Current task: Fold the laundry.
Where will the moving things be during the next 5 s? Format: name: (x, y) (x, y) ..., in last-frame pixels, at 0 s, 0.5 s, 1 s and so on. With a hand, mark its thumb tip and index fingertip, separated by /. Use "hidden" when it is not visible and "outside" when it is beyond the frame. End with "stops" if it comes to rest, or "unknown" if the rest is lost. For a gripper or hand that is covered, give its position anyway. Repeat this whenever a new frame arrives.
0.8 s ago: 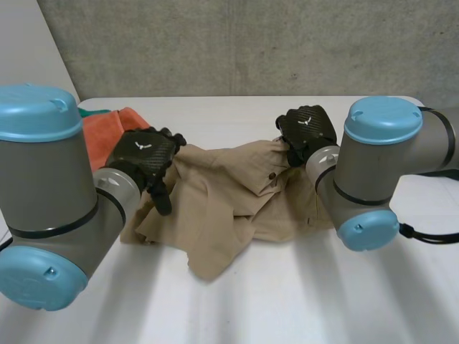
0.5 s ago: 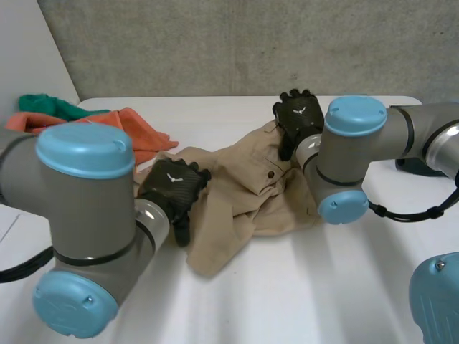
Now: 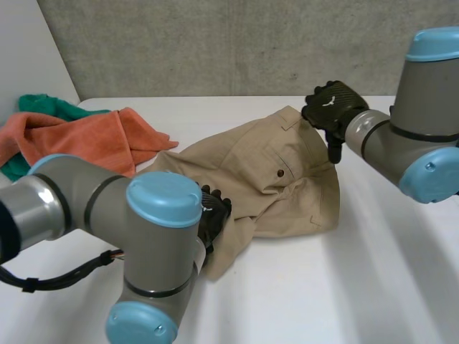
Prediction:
khaki shorts: (242, 188) (233, 171) (213, 160) (178, 134) (118, 161) (106, 191) (123, 166) (133, 165) (152, 171) (183, 169) (215, 167)
left robot hand: (204, 261)/(228, 204) (183, 197)/(197, 156) (161, 141)/(172, 106) (143, 97)/(152, 66) (106, 90)/(110, 64) (98, 78)/(104, 48) (87, 43)/(98, 15) (94, 30)/(108, 9) (109, 45)/(119, 14) (122, 63)/(126, 13) (134, 80)/(133, 12)
right robot hand: (334, 160)/(305, 115) (336, 181)/(315, 154) (302, 158)/(285, 138) (274, 140)/(260, 125) (268, 150)/(247, 100) (219, 193)/(199, 139) (249, 141)/(229, 105) (254, 169)/(246, 148) (243, 199)/(242, 167) (266, 157)/(263, 107) (288, 116)/(283, 47)

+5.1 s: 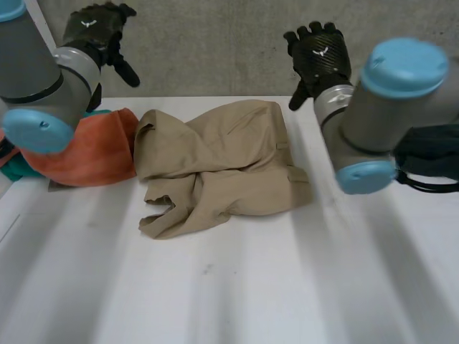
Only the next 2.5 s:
khaki shorts: (221, 166) (218, 162) (215, 159) (217, 134) (226, 80) (235, 25)
left robot hand: (136, 84)/(134, 12) (145, 128)/(149, 77) (154, 173)/(164, 142) (159, 199)/(174, 181) outside outside
right robot hand: (293, 107)/(287, 35) (290, 136)/(282, 85) (287, 165)/(277, 135) (285, 182)/(274, 165) outside outside

